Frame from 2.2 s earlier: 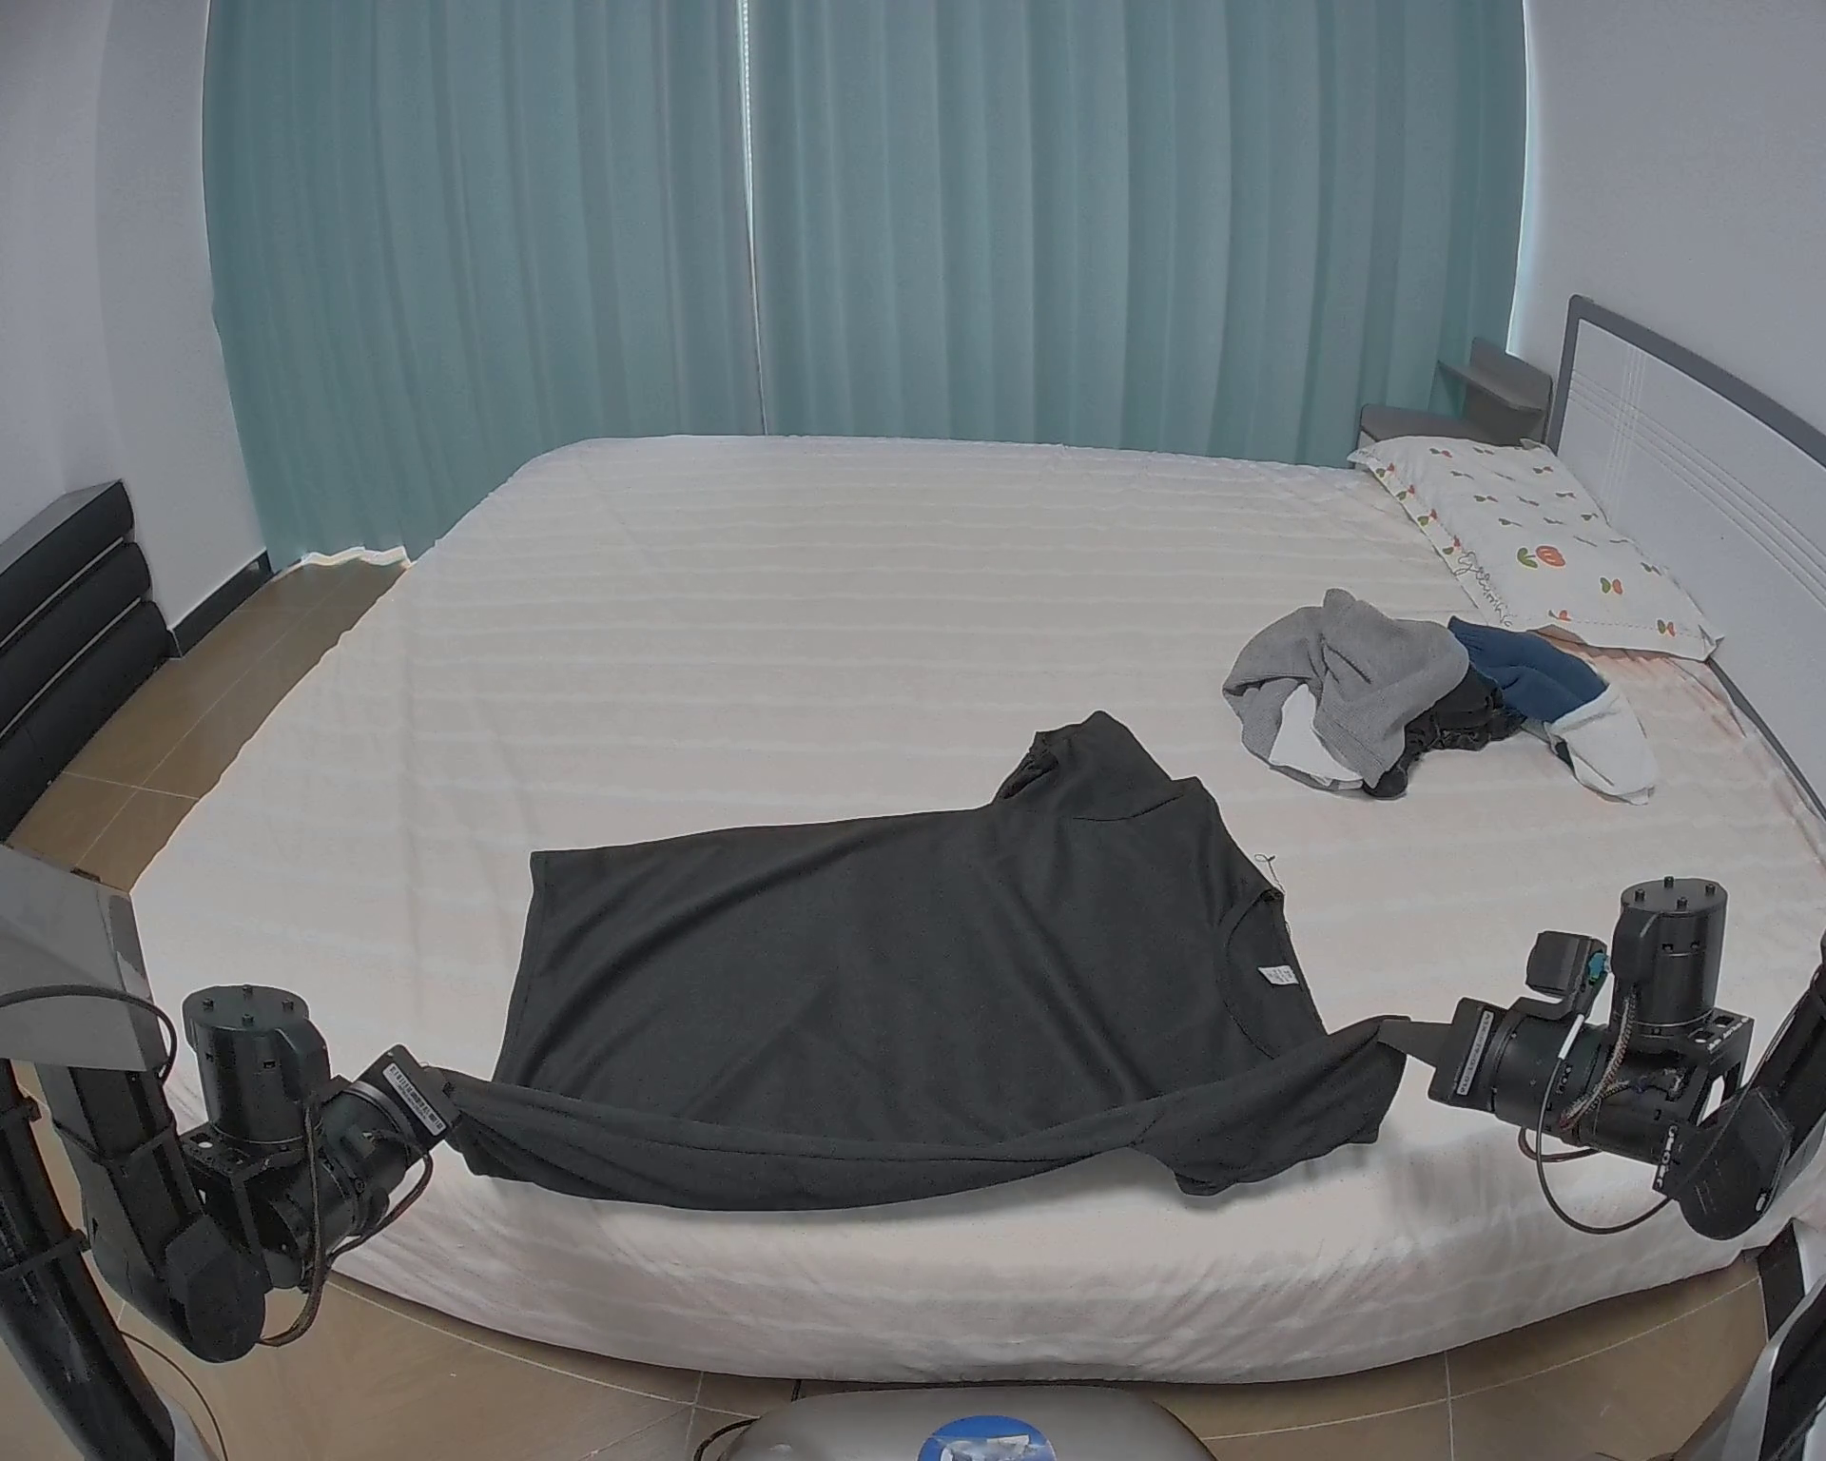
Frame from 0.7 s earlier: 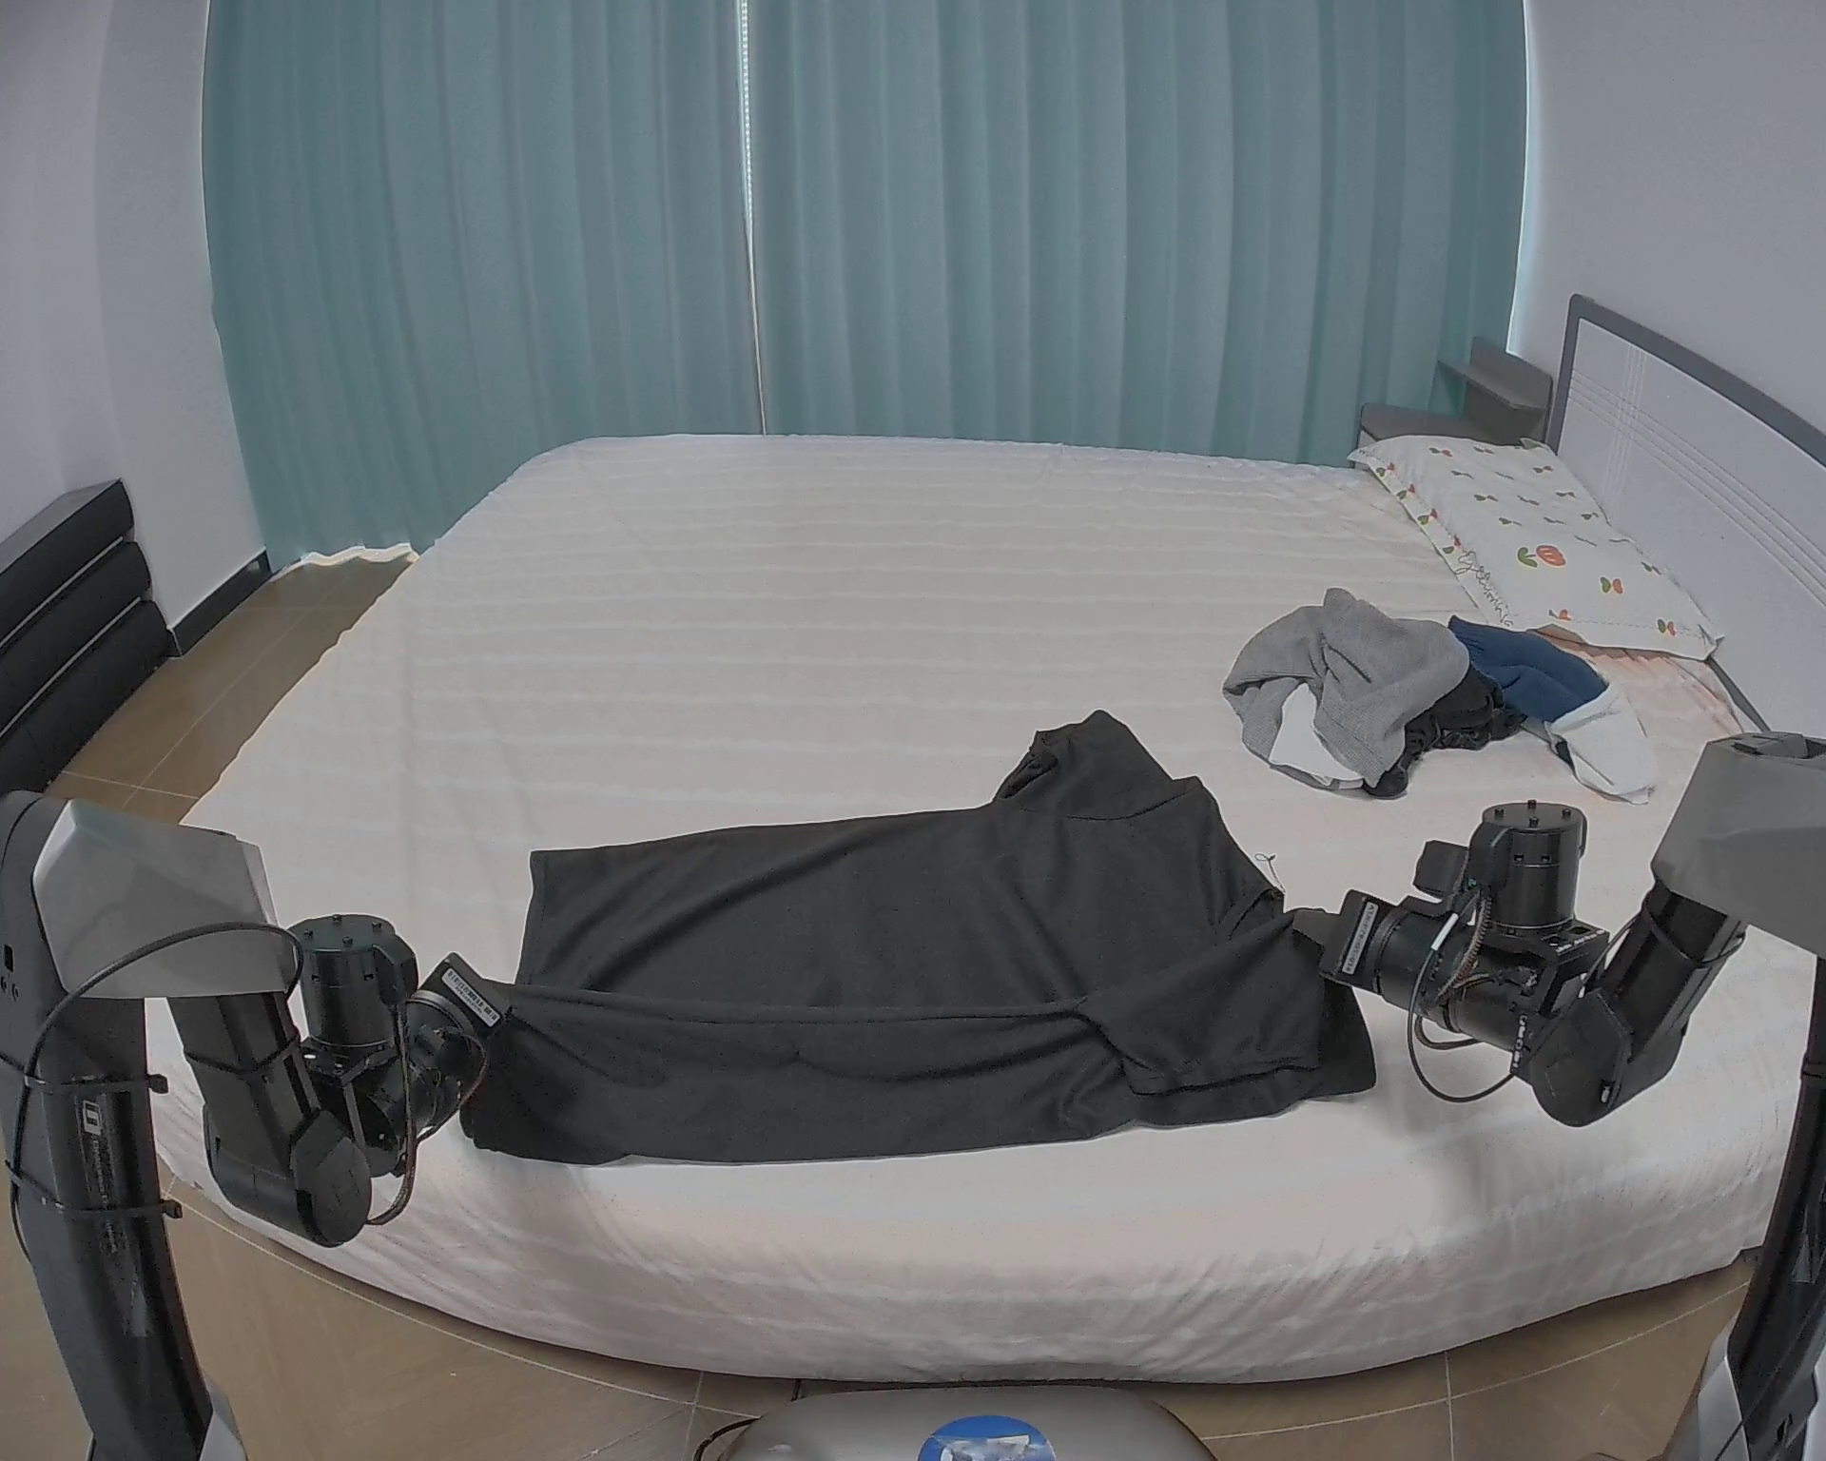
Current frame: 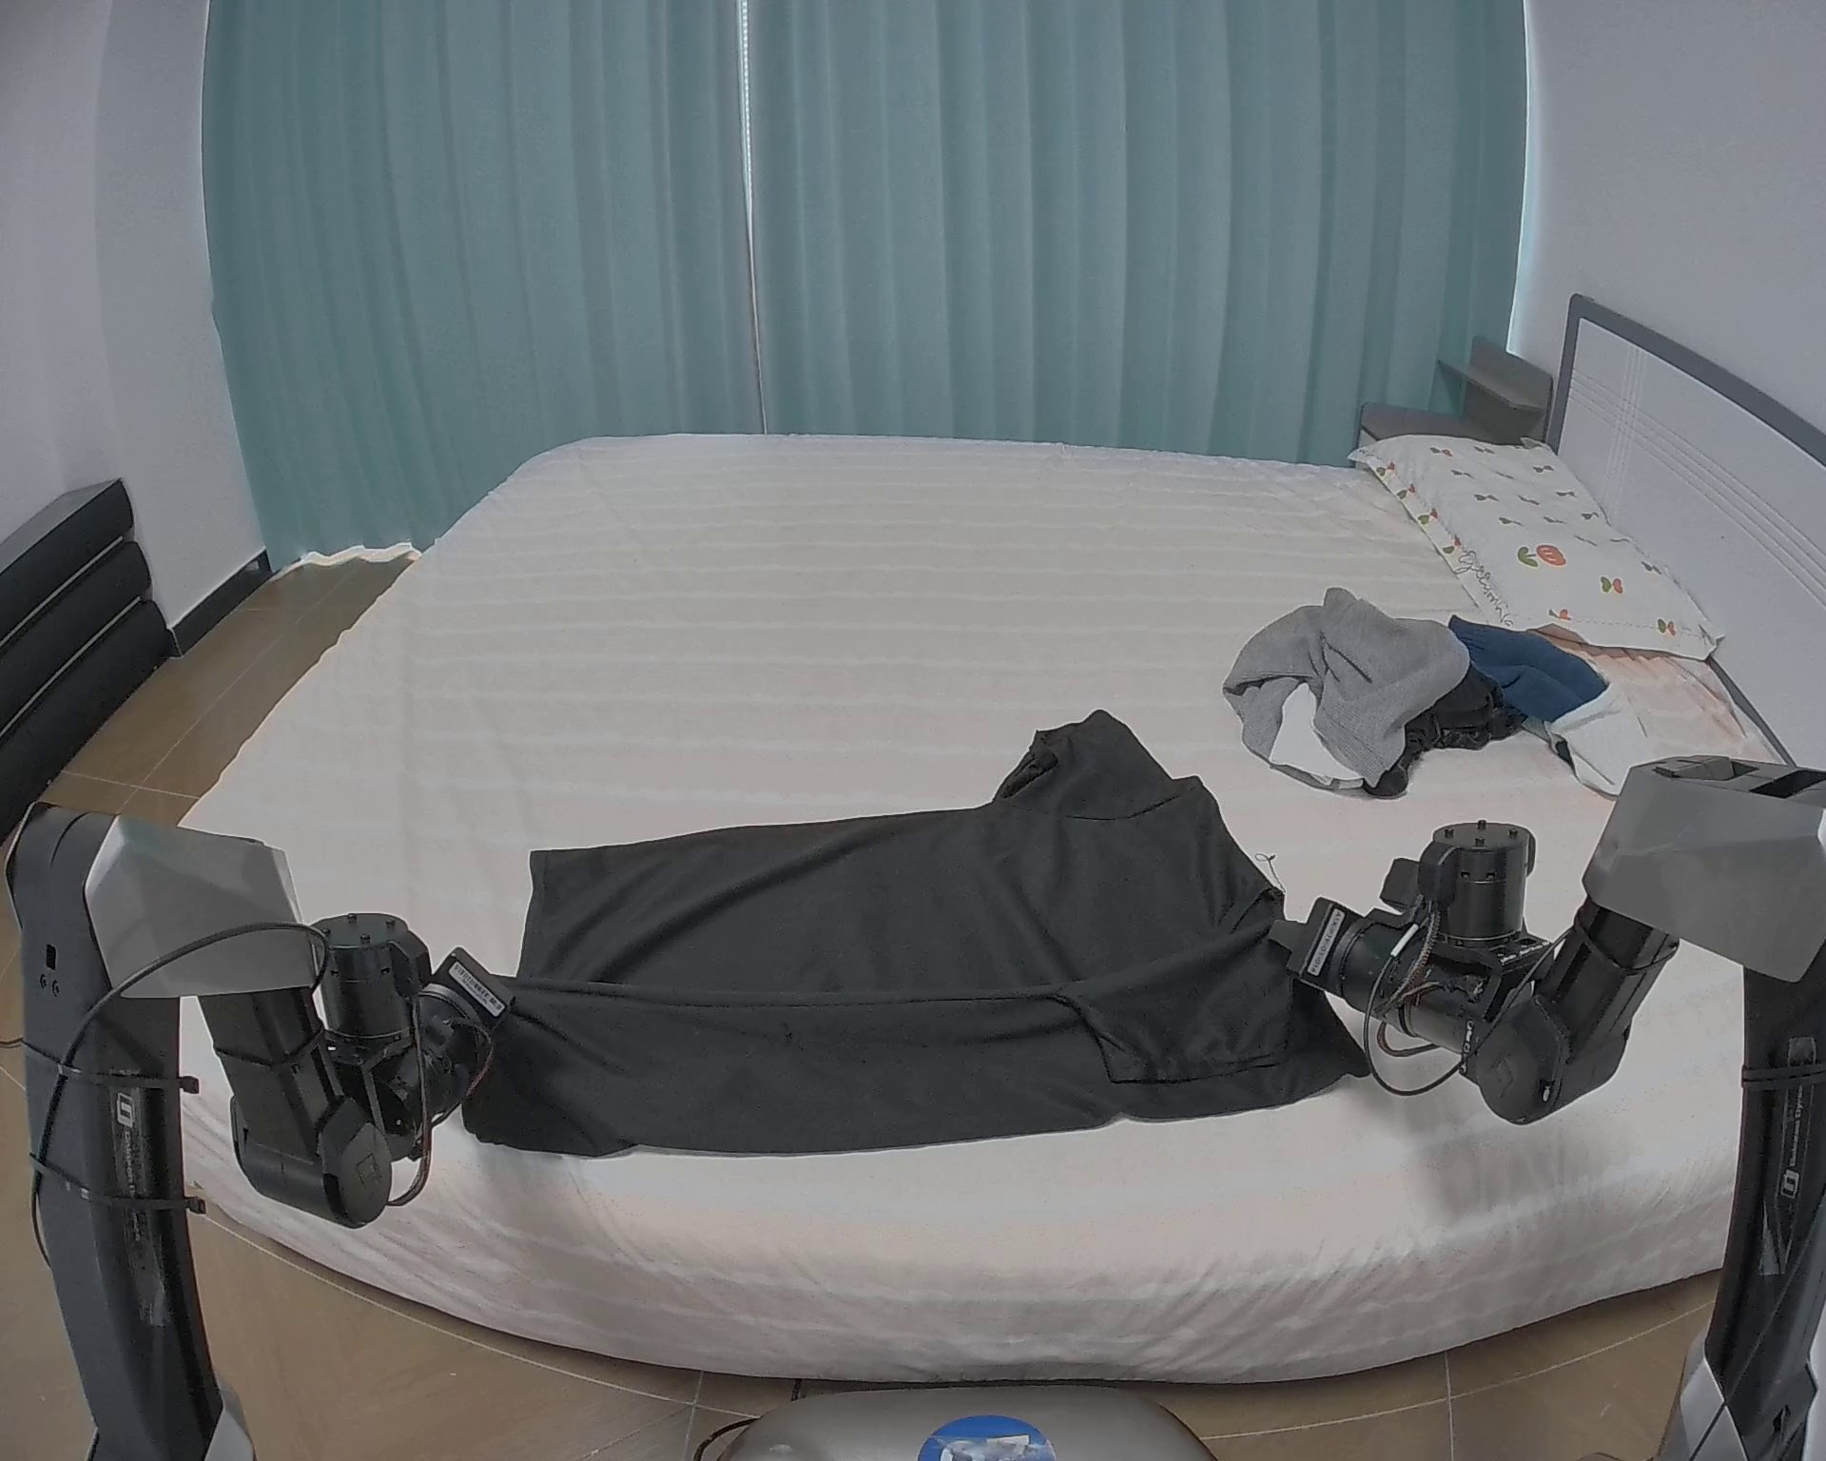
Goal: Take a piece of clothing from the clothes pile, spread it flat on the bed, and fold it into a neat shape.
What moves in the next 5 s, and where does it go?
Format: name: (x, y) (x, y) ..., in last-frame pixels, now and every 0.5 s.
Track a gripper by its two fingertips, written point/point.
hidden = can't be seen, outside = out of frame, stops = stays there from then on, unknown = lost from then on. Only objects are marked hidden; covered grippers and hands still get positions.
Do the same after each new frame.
black T-shirt: (939, 967) (939, 967) (939, 967) (936, 984) (941, 1006) (951, 1021) stops
robot's left gripper: (475, 986)/(480, 981) (472, 1013)/(515, 962) (435, 1028)/(488, 935) (429, 1054)/(472, 955) (428, 1055)/(472, 956) (432, 1079)/(486, 987) (461, 1062)/(514, 974) (463, 1081)/(524, 1003) (460, 1097)/(522, 1020) (480, 1063)/(557, 1005) (483, 1043)/(487, 1039)
robot's right gripper: (1280, 917)/(1284, 919) (1241, 903)/(1290, 935) (1299, 835)/(1328, 934) (1325, 855)/(1342, 956) (1322, 865)/(1340, 965) (1316, 874)/(1338, 972) (1311, 891)/(1340, 983) (1288, 923)/(1329, 1006) (1274, 923)/(1316, 1005) (1278, 925)/(1320, 1006) (1279, 917)/(1326, 994)

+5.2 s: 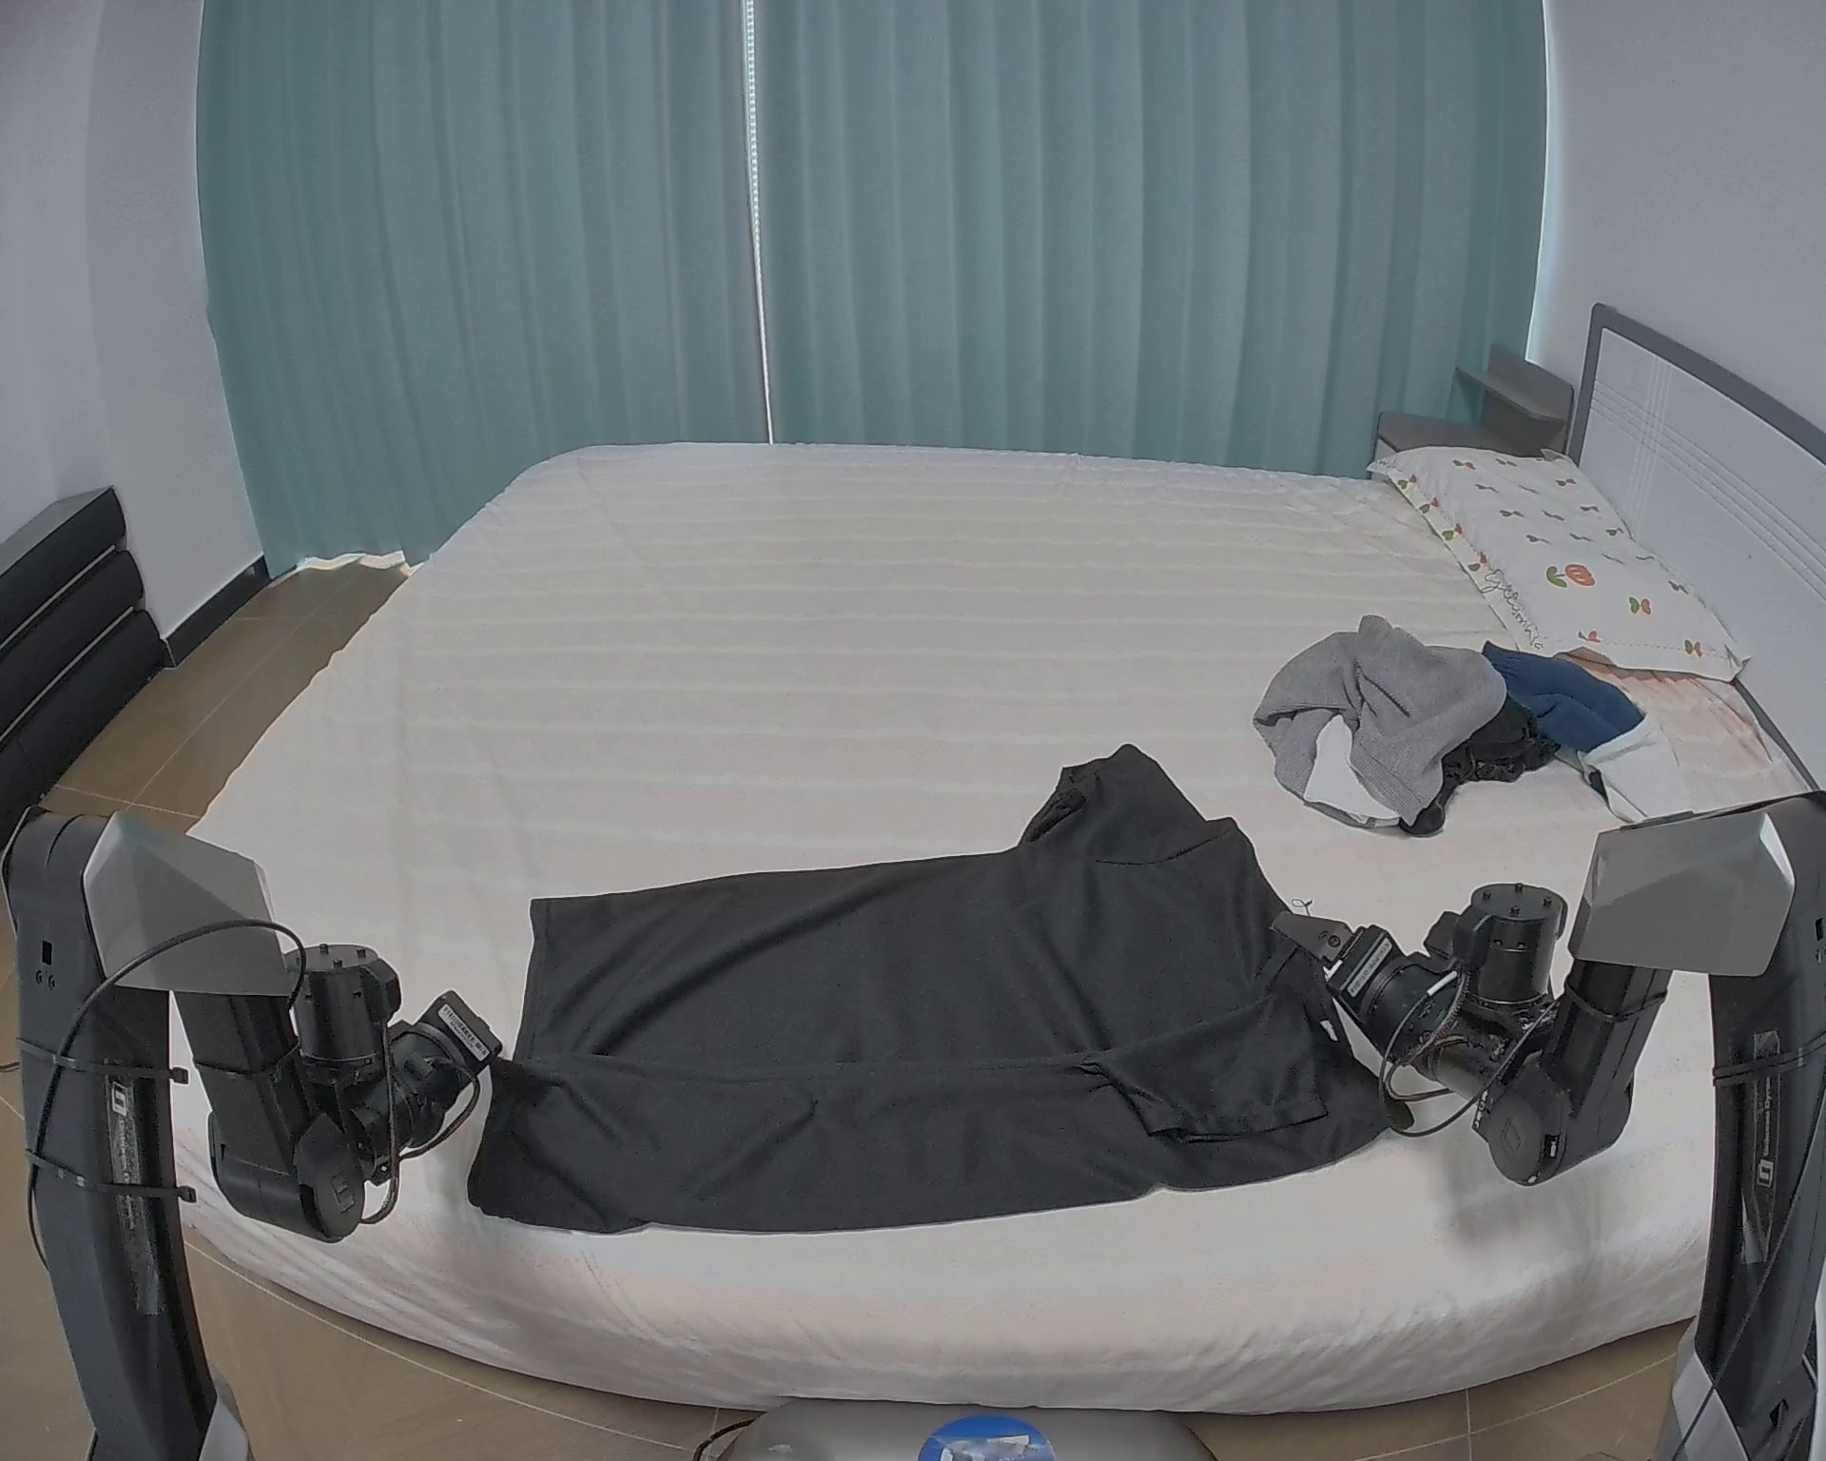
robot's left gripper: (478, 1032)/(482, 1028) (482, 1035)/(486, 1030) (474, 1061)/(539, 991) (473, 1075)/(548, 1018) (501, 1065)/(505, 1061) (493, 1065)/(498, 1062) (493, 1067)/(498, 1063) (491, 1064)/(495, 1061) (473, 1045)/(477, 1042) (453, 1035)/(458, 1032) (437, 1052)/(443, 1051)
robot's right gripper: (1285, 910)/(1341, 979) (1246, 906)/(1316, 965) (1254, 896)/(1317, 956) (1264, 906)/(1326, 967) (1271, 898)/(1334, 959) (1246, 922)/(1313, 974) (1258, 968)/(1290, 986) (1293, 960)/(1297, 962) (1324, 926)/(1328, 929) (1356, 891)/(1360, 893) (1373, 910)/(1377, 912)

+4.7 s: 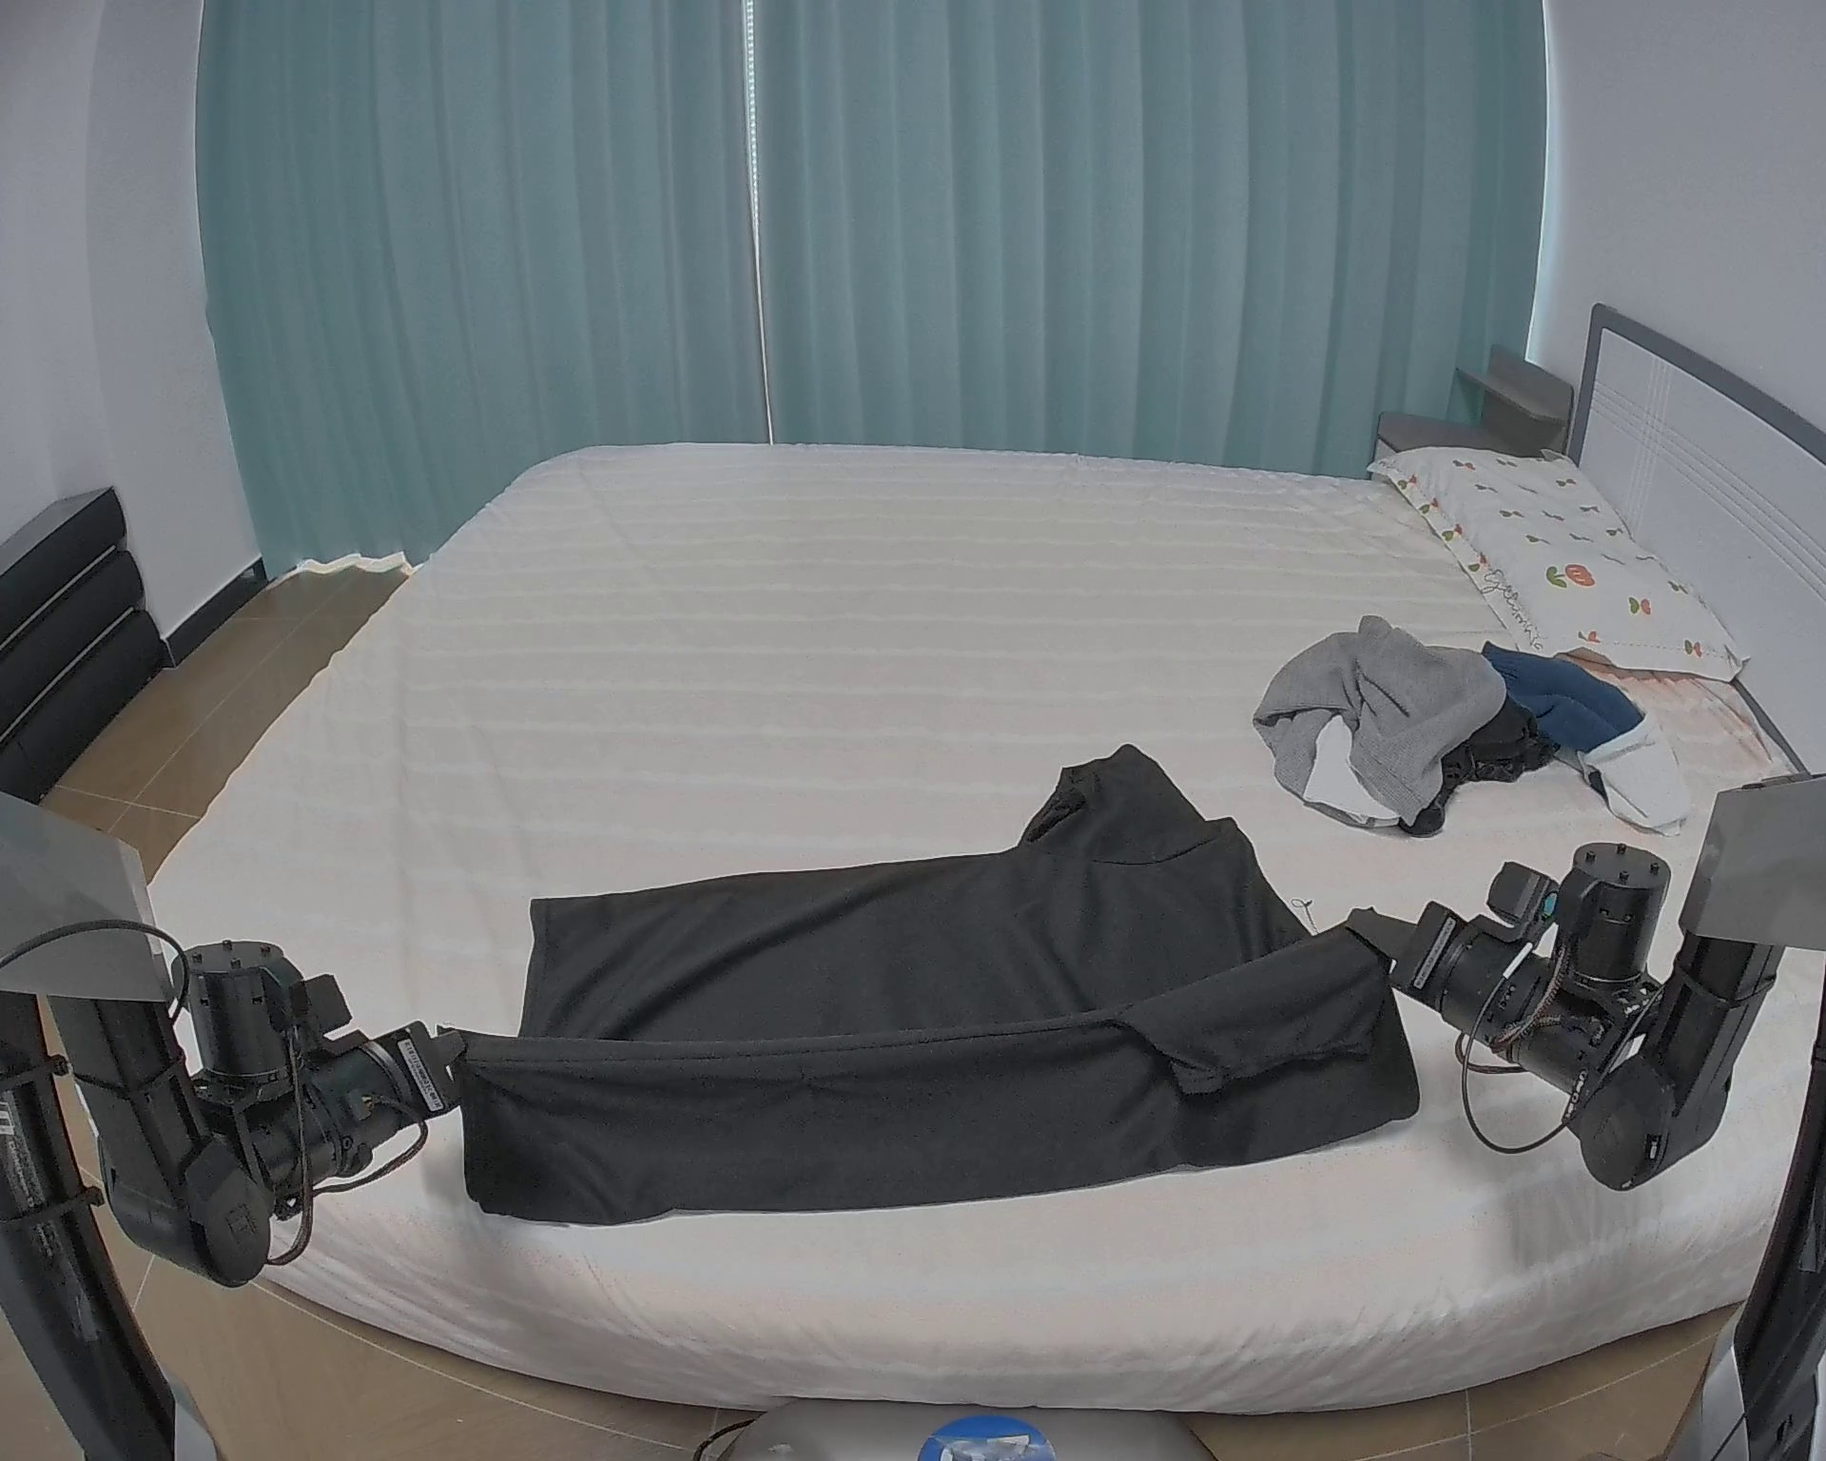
robot's left gripper: (449, 1044)/(455, 1041) (432, 1060)/(438, 1059) (424, 1090)/(430, 1090) (415, 1113)/(421, 1113) (436, 1077)/(442, 1076) (456, 1040)/(462, 1038) (490, 1057)/(495, 1055) (487, 1055)/(505, 1044) (450, 1045)/(518, 974) (421, 1034)/(486, 959) (420, 1033)/(484, 958)
robot's right gripper: (1362, 903)/(1366, 905) (1380, 916)/(1385, 918) (1397, 943)/(1402, 943) (1408, 974)/(1413, 973) (1382, 946)/(1388, 945) (1340, 941)/(1346, 942) (1323, 949)/(1328, 950) (1315, 948)/(1334, 953) (1312, 901)/(1380, 949) (1353, 887)/(1396, 960) (1353, 886)/(1396, 960)

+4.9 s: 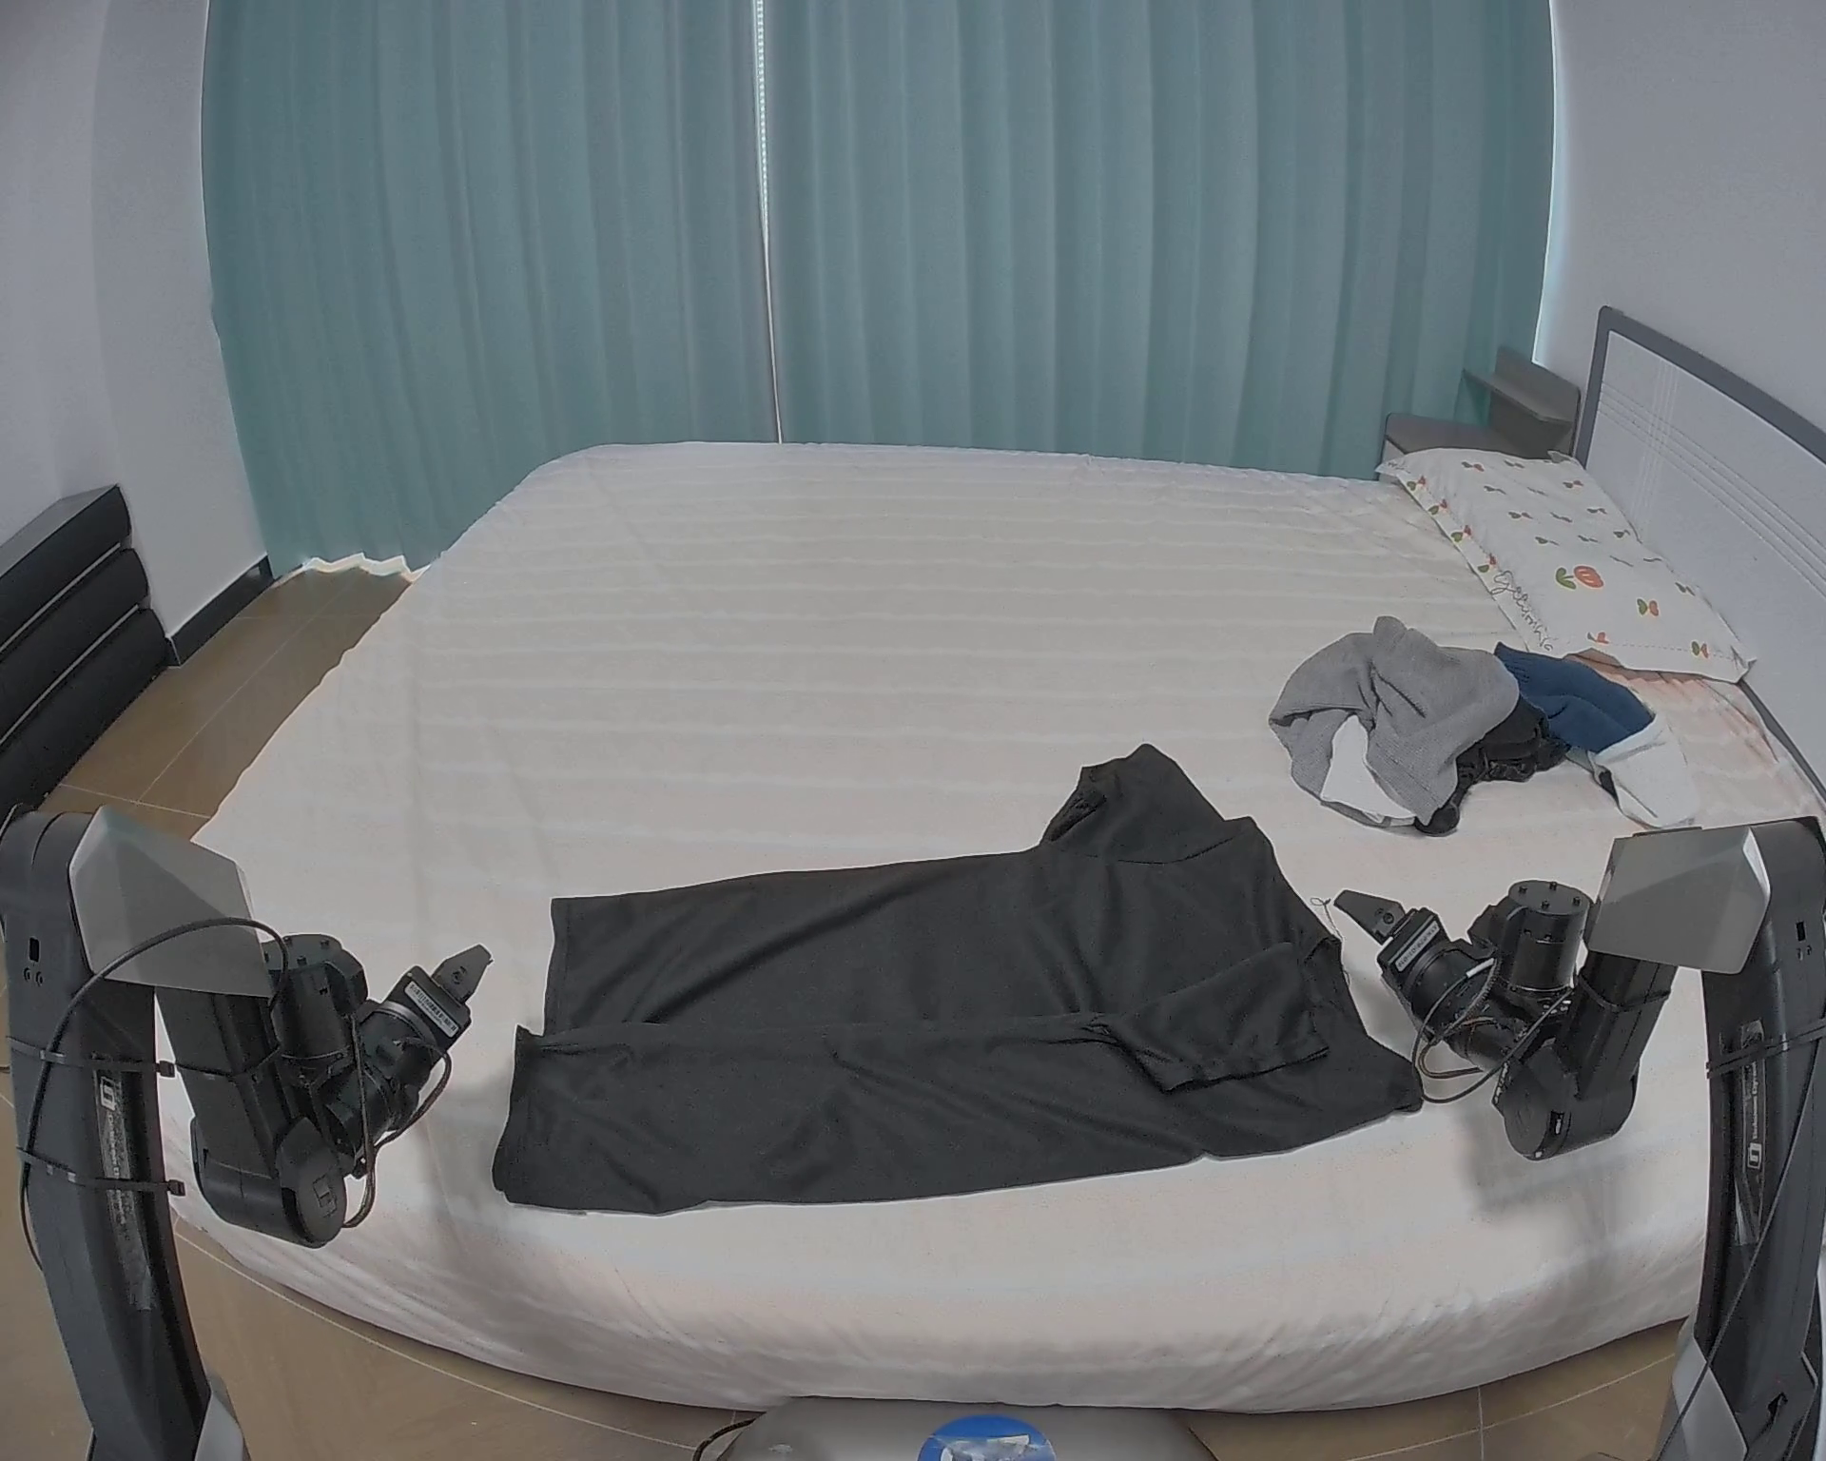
black T-shirt: (979, 1010) (984, 1059) stops
robot's left gripper: (420, 1033)/(484, 957) (437, 1036)/(505, 961) (458, 994)/(523, 916) (506, 938)/(574, 869) (507, 944)/(572, 883) (535, 969)/(602, 912) (556, 943)/(560, 939) (536, 934)/(540, 930) (544, 945)/(548, 941) stops
robot's right gripper: (1353, 887)/(1395, 961) (1352, 882)/(1394, 955) (1344, 893)/(1387, 965) (1335, 902)/(1379, 973) (1332, 908)/(1376, 979) (1332, 908)/(1376, 980) (1329, 896)/(1374, 967) (1252, 849)/(1316, 912) (1198, 766)/(1283, 797) (1174, 816)/(1260, 835) (1219, 823)/(1227, 824)

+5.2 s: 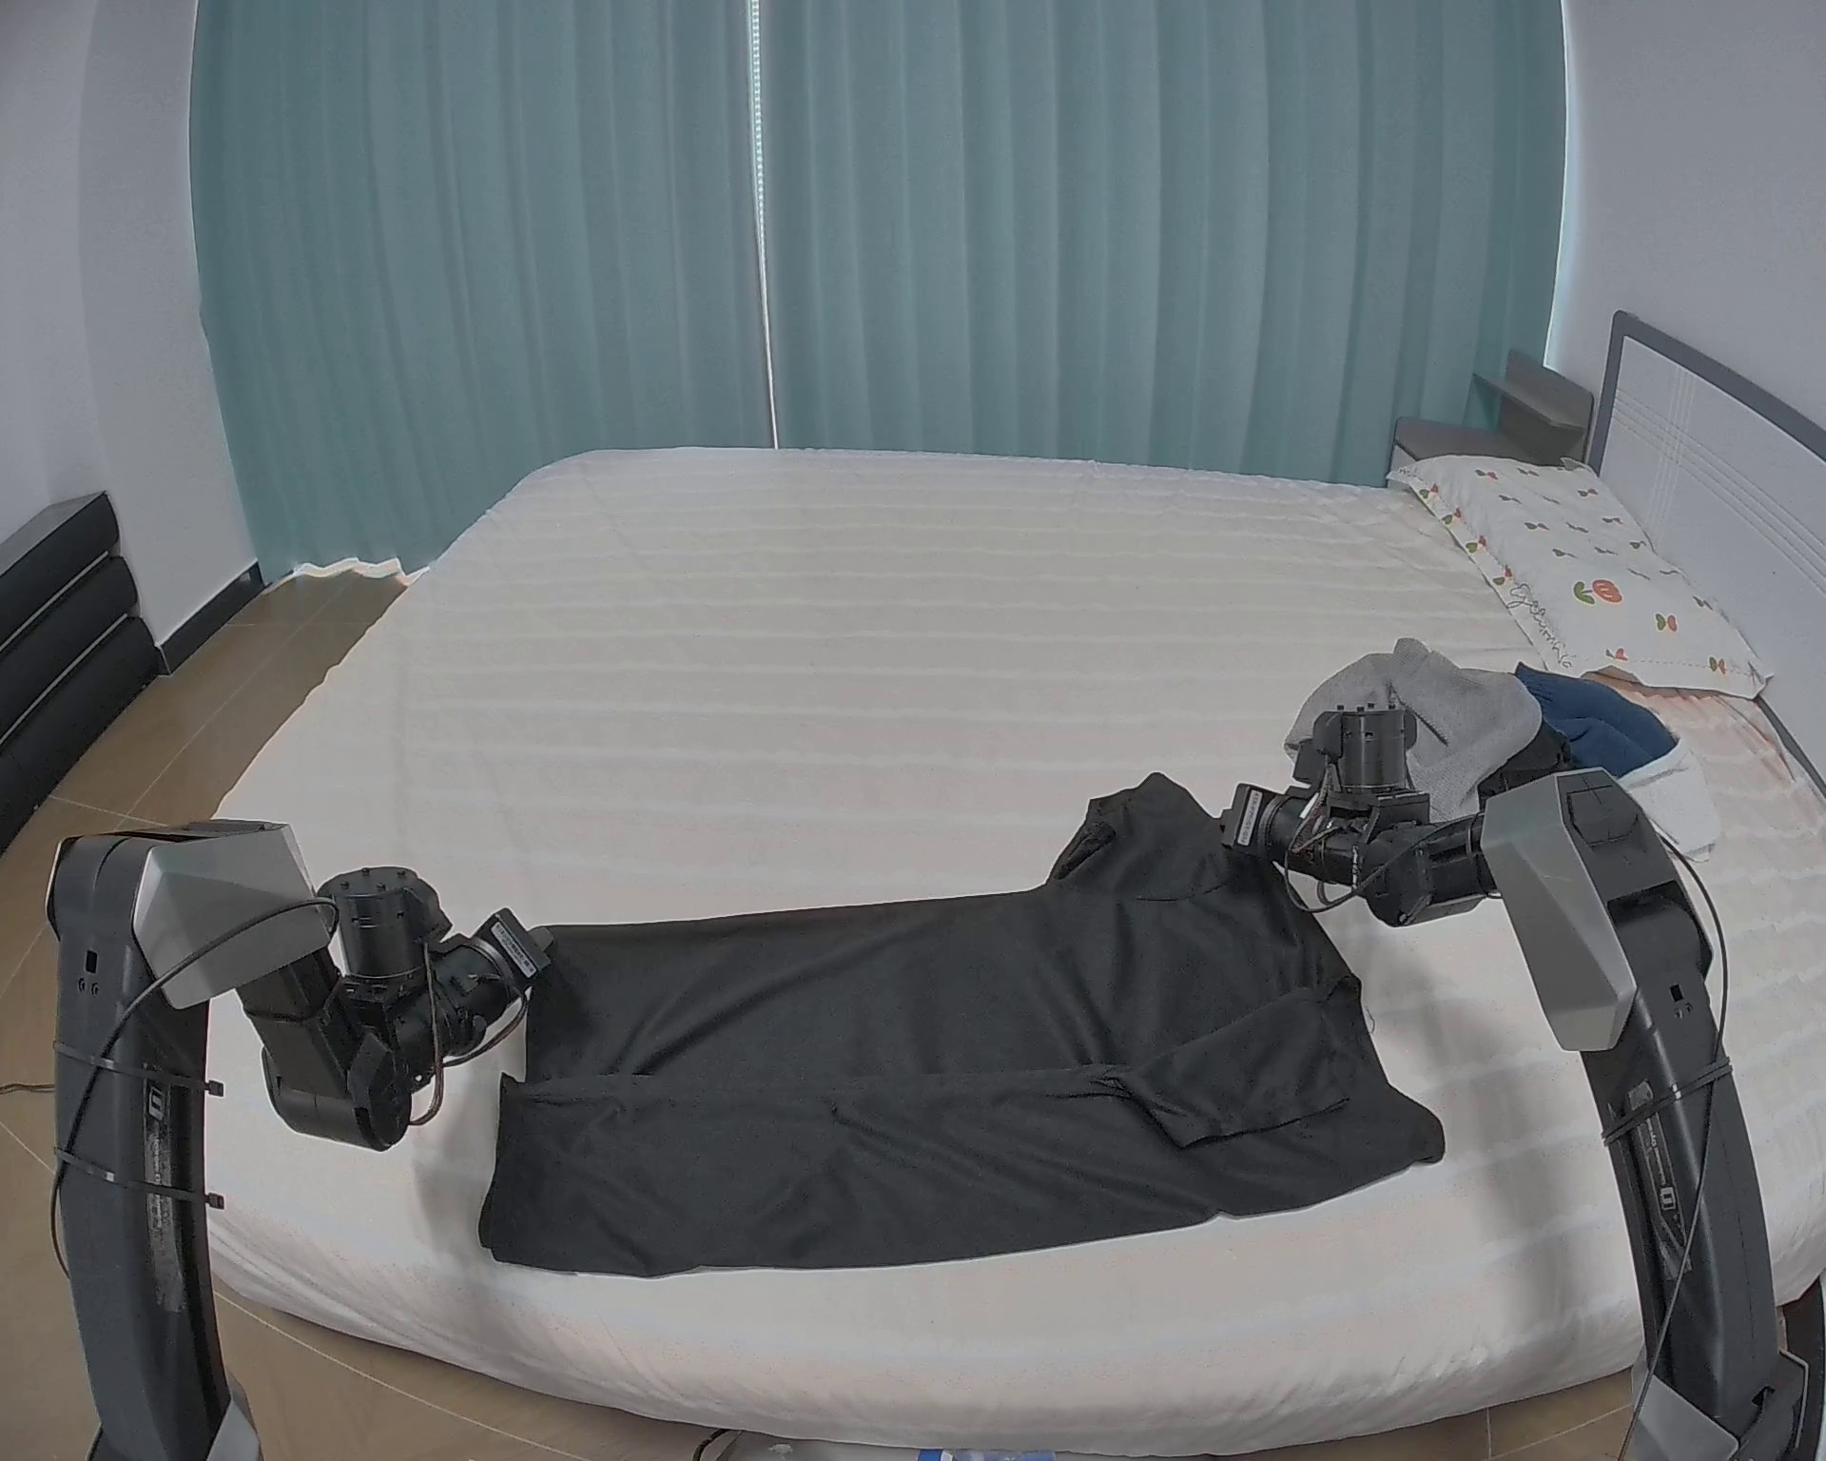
black T-shirt: (981, 1059) (981, 1053) (970, 1047) (956, 1042) (959, 1047) (962, 1076) (970, 1101) (956, 1053) (962, 1073) (968, 1094) (973, 1110)
robot's left gripper: (542, 942)/(545, 938) (531, 928)/(535, 925) (512, 914)/(516, 910) (489, 891)/(493, 888) (483, 911)/(487, 908) (472, 956)/(477, 955) (478, 1010)/(484, 1009) (458, 915)/(463, 913) (467, 947)/(472, 945) (476, 1069)/(482, 1068) (491, 1124)/(498, 1123)
robot's right gripper: (1228, 806)/(1233, 808) (1249, 785)/(1253, 787) (1283, 770)/(1287, 772) (1283, 768)/(1287, 770) (1299, 786)/(1303, 789) (1306, 840)/(1310, 842) (1349, 903)/(1353, 904) (1341, 798)/(1345, 800) (1328, 823)/(1332, 825) (1355, 930)/(1359, 931) (1348, 979)/(1352, 980)

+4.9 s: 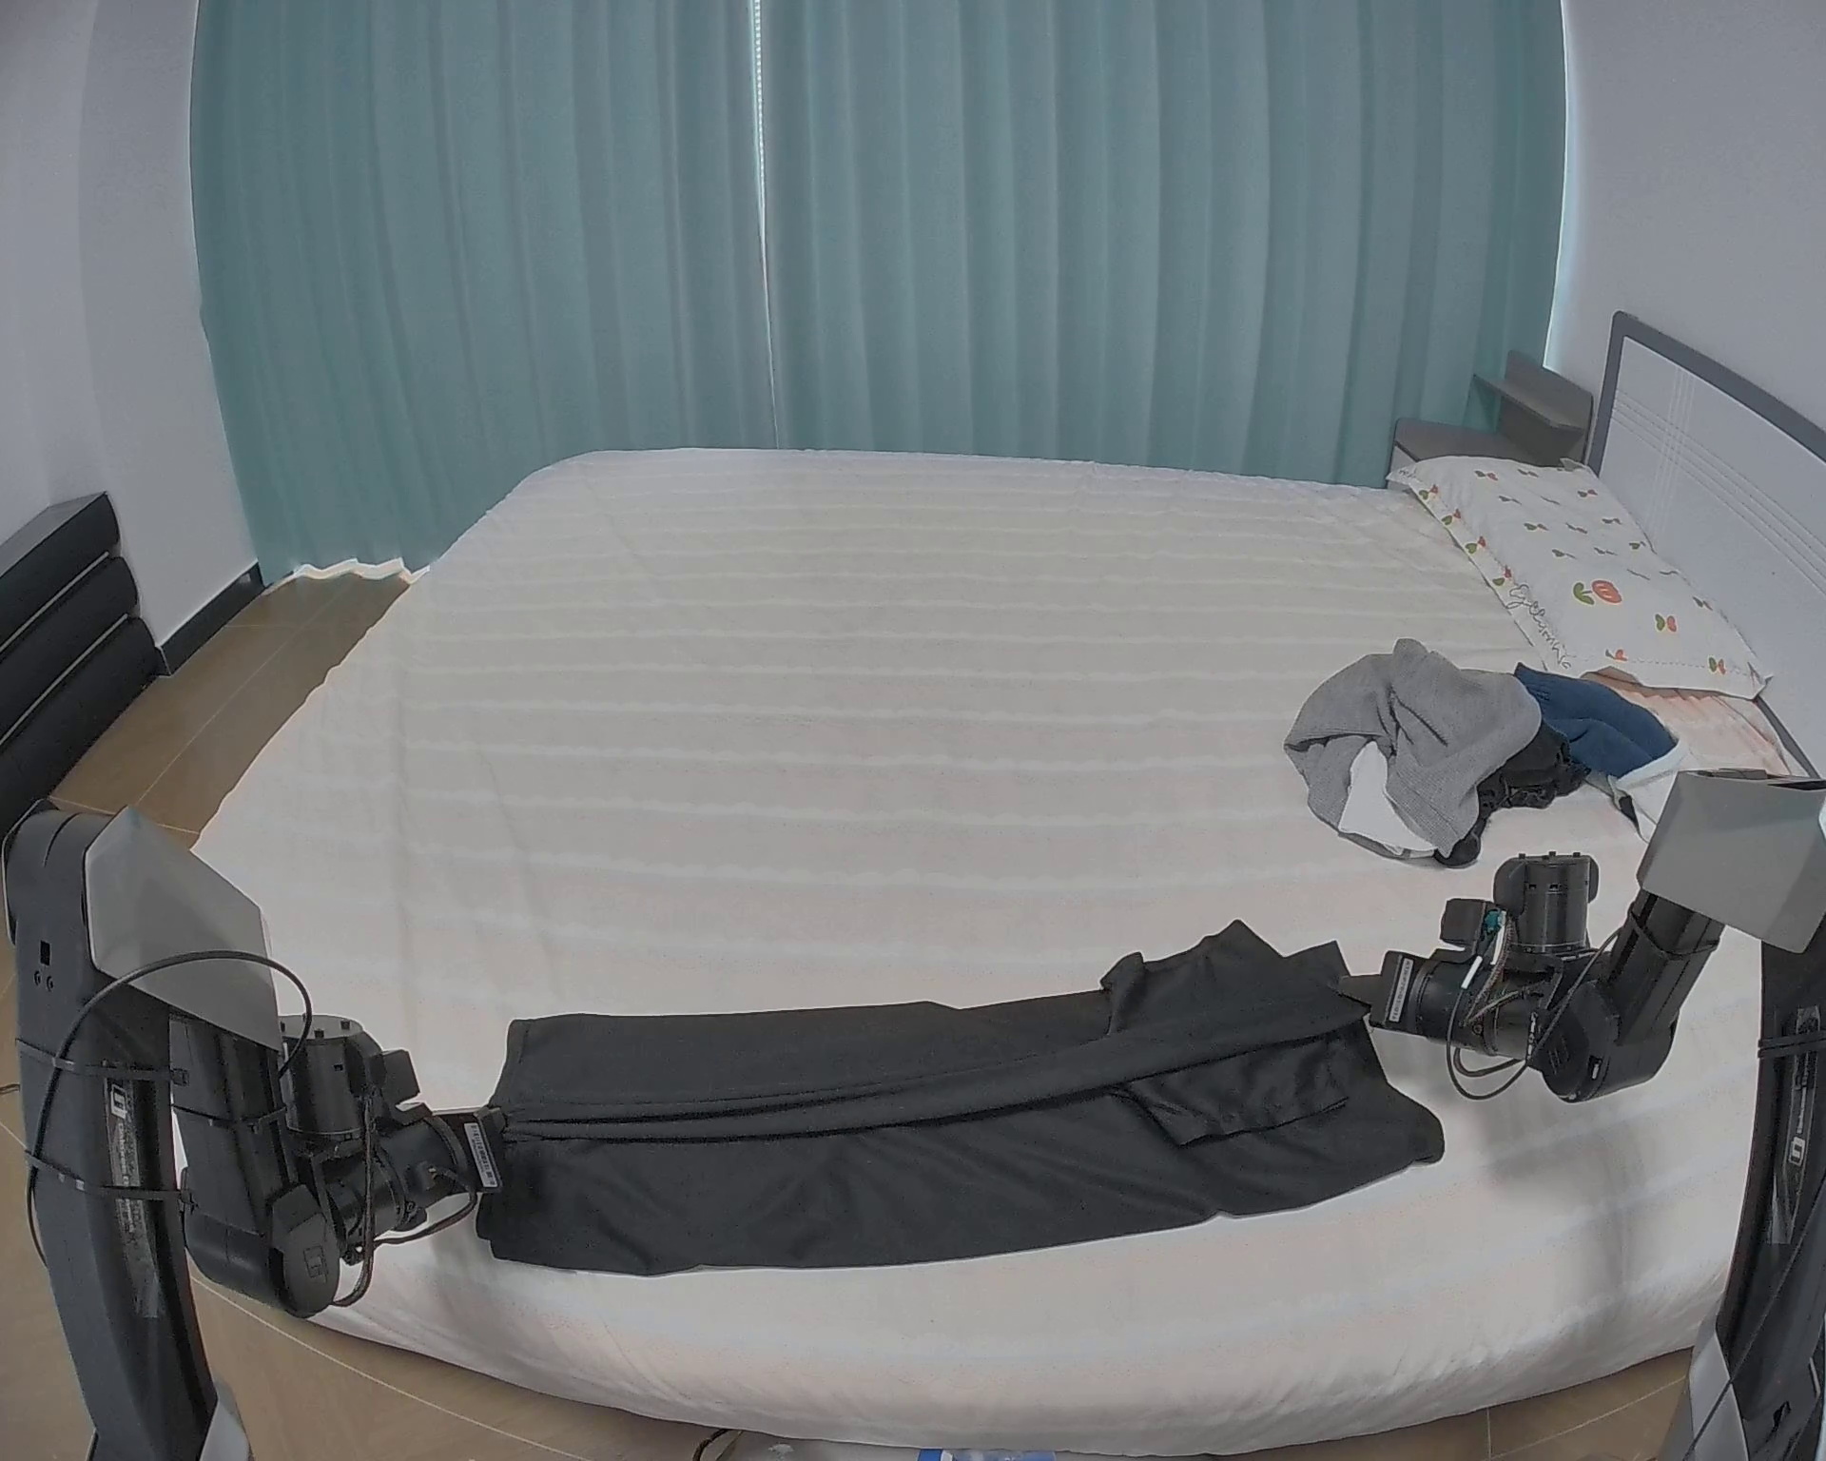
robot's left gripper: (489, 1117)/(495, 1116) (438, 1145)/(543, 1134) (435, 1052)/(511, 986) (477, 1050)/(545, 972) (509, 1018)/(521, 1008) (493, 1010)/(496, 1005) (497, 1030)/(538, 972) (490, 1049)/(557, 981) (532, 1032)/(538, 1026) (503, 1017)/(507, 1013) (504, 1021)/(508, 1016)
robot's right gripper: (1350, 972)/(1354, 973) (1323, 957)/(1393, 979) (1294, 865)/(1360, 918) (1285, 874)/(1339, 946) (1298, 885)/(1352, 958) (1305, 899)/(1360, 971) (1306, 902)/(1360, 974) (1299, 910)/(1353, 982) (1300, 904)/(1352, 977) (1295, 903)/(1348, 975) (1295, 910)/(1335, 960)

